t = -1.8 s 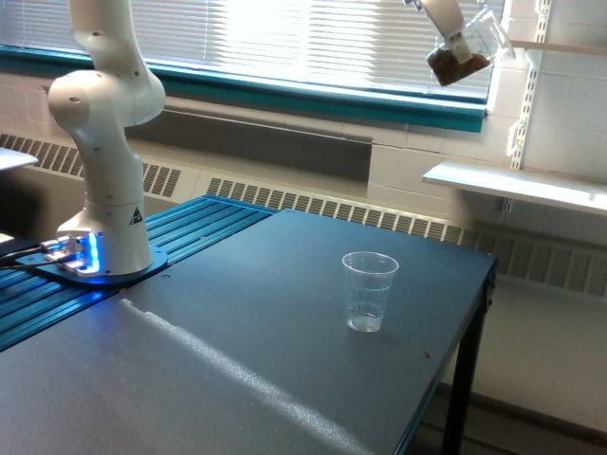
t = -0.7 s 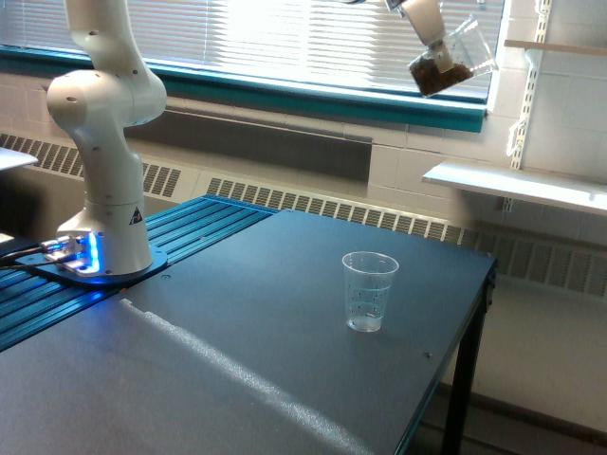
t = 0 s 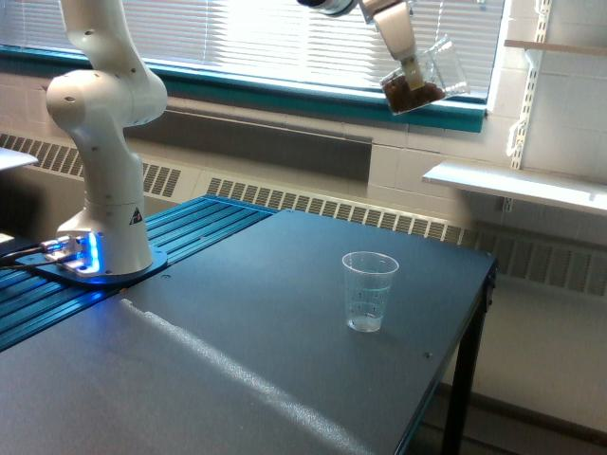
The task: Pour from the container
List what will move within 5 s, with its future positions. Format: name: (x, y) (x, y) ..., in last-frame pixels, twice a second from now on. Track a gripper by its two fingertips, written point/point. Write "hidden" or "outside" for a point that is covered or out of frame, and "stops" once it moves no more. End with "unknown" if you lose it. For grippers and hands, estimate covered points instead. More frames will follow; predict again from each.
clear plastic cup: (424, 78) (404, 92) (383, 101) (363, 111) (350, 122) (348, 126) (346, 136) (344, 146) (341, 153) (340, 157) (339, 157)
brown nuts: (410, 96) (390, 109) (368, 117) (348, 125) (336, 136) (334, 139) (331, 148) (329, 157) (328, 163) stops
gripper: (418, 88)/(418, 88) (398, 102)/(398, 102) (375, 112)/(376, 112) (357, 120)/(358, 120) (347, 130)/(347, 130) (345, 134)/(346, 134) (342, 144)/(343, 144) (340, 152)/(341, 151) (338, 158)/(339, 158) stops

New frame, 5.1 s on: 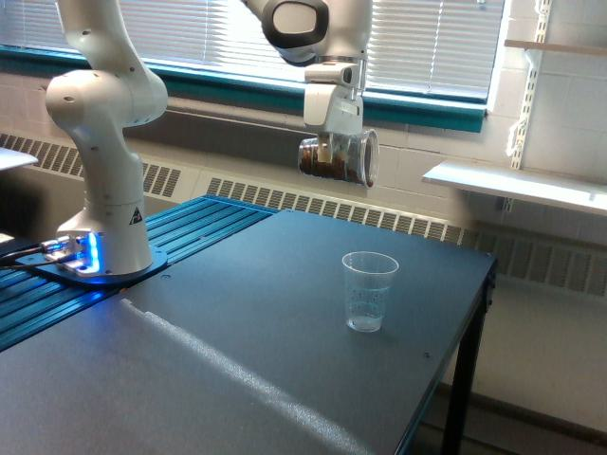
brown nuts: (326, 167) (326, 169) (326, 170) (326, 171) (331, 173) (334, 175) (334, 176) (333, 176) (332, 176) (333, 177) (353, 263)

